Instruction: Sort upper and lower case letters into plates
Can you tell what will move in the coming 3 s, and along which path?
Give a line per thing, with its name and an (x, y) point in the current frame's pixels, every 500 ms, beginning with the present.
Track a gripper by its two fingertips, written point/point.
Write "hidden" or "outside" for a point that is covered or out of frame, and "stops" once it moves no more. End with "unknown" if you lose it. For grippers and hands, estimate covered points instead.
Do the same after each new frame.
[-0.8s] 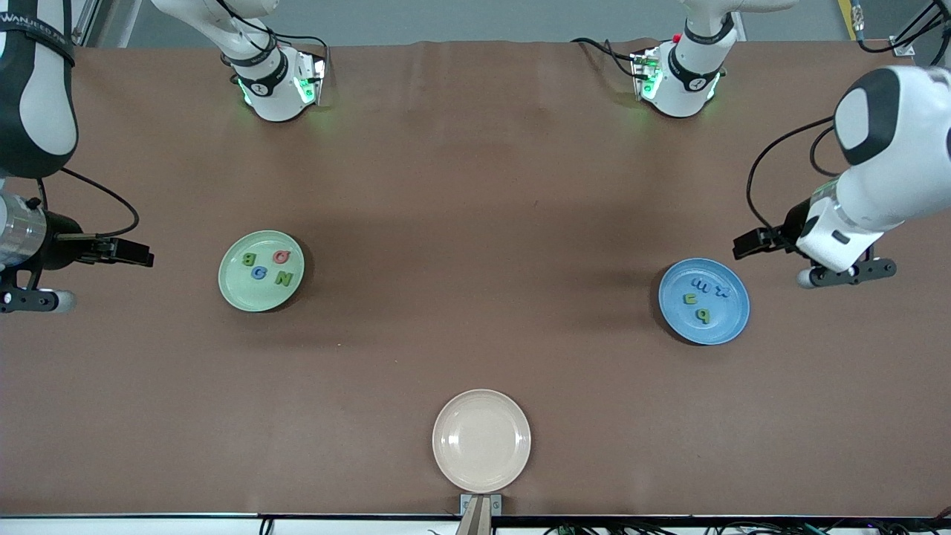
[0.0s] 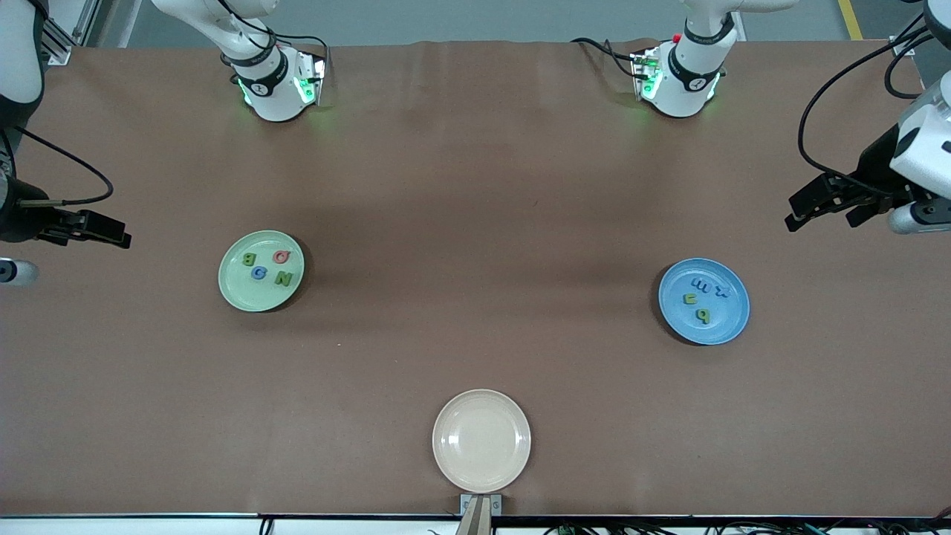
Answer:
robot's left gripper: (787, 229)/(842, 225) (805, 228)/(864, 227) (815, 204)/(877, 203) stops
robot's right gripper: (71, 241)/(128, 243) (52, 241)/(112, 244) (70, 227)/(128, 228) (69, 202)/(128, 202) (58, 169)/(119, 170) (42, 163)/(106, 161) (38, 158)/(102, 156)

